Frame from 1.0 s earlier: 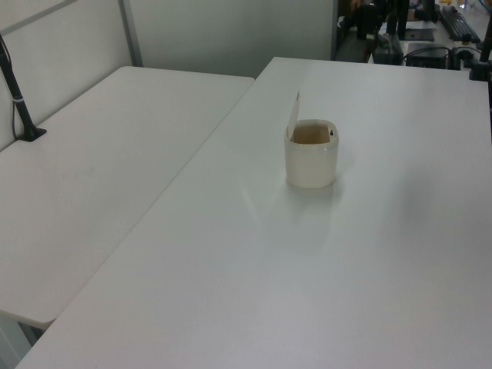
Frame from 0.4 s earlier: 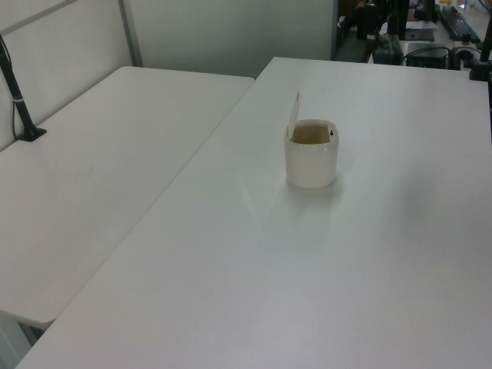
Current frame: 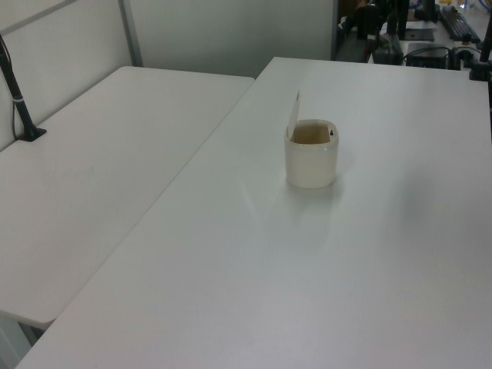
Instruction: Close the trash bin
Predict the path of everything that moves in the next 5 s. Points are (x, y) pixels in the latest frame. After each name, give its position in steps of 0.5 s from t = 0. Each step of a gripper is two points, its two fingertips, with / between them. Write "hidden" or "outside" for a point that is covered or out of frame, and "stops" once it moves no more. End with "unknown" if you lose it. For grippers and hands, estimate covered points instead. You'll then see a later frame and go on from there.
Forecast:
white trash bin lid: (294, 116) (294, 116) (294, 116) (294, 116) (294, 116) (294, 116) (295, 117) (300, 118) (308, 125) (311, 131) (311, 131)
gripper: (390, 34)/(373, 48) (391, 36)/(379, 50) (388, 44)/(384, 49) (381, 50)/(381, 50) (344, 54)/(344, 55) (300, 64)/(300, 64) (281, 86)/(280, 86) (293, 102)/(293, 102) (319, 115)/(319, 115) (321, 130)/(321, 130) (319, 122)/(319, 123)

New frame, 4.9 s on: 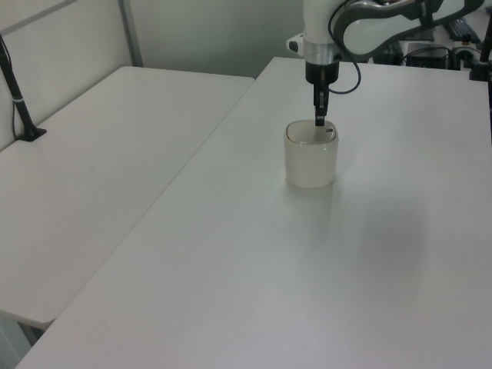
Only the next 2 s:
gripper: (320, 125)/(320, 125) (338, 85)/(338, 86) (361, 57)/(360, 59) (368, 50)/(365, 55) (373, 40)/(363, 54)

